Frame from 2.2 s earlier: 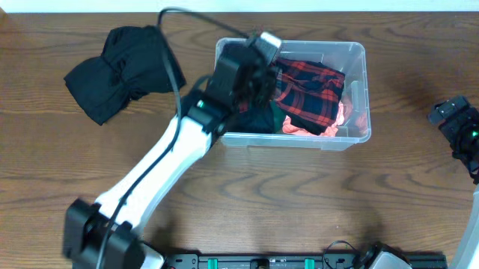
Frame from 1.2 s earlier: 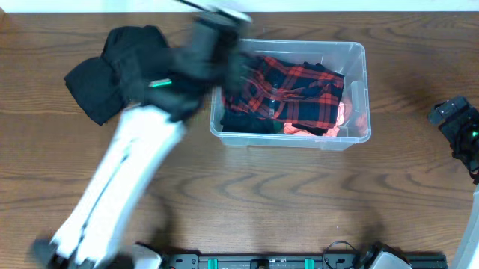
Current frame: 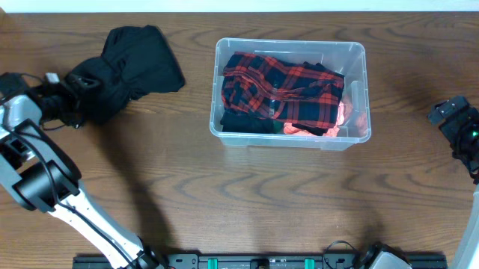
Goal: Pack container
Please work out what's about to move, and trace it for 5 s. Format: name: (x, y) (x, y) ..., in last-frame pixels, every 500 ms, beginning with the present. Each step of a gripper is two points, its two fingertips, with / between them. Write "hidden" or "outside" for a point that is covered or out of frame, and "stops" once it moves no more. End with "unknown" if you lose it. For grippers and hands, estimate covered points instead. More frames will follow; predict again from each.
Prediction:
black garment: (124, 72) (134, 66) (138, 71) (248, 62) (311, 79) (313, 81) (295, 90) (285, 91) stops
robot's left gripper: (92, 105)/(101, 82) (112, 96)/(113, 95) (113, 39)/(114, 38) (241, 50)/(242, 51) (309, 46)/(309, 47) (316, 64)/(317, 64) (259, 81)/(271, 85) (208, 48)/(226, 52) (269, 90)/(285, 98) (271, 82)/(287, 88) (302, 71)/(317, 80)

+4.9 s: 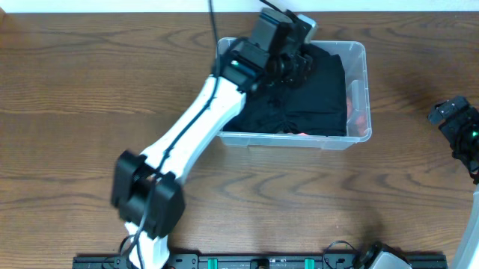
black garment: (285, 92) (285, 94) (278, 104) stops
red and navy plaid shirt: hidden (283, 91) (275, 99) stops
clear plastic bin: (290, 93) (290, 93) (282, 103) stops
robot's left gripper: (300, 55)/(316, 65) (300, 84)/(313, 92) (257, 60)/(285, 71) (98, 60)/(154, 60) (84, 68)/(142, 66) (84, 68)/(142, 66) (84, 68)/(142, 66) (84, 68)/(142, 66) (84, 68)/(142, 66) (84, 68)/(142, 66) (85, 72)/(142, 70)
robot's right gripper: (436, 107)/(461, 140) (436, 107)/(461, 140) (436, 107)/(461, 140) (436, 107)/(461, 140) (436, 107)/(461, 140) (392, 106)/(426, 127) (375, 132)/(417, 138) (345, 158)/(385, 154) (338, 162)/(376, 156) stops

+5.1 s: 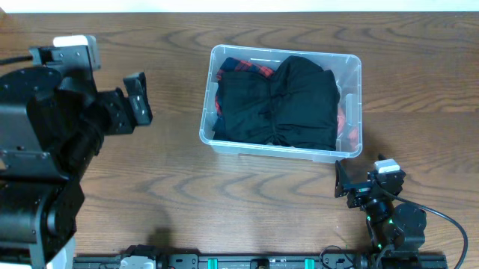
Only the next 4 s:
robot's left gripper: (84, 79)/(141, 77) (88, 99)/(148, 111) (106, 143)/(158, 152) (121, 157)/(167, 164) (136, 156)/(176, 163) (140, 158)/(179, 165) stops

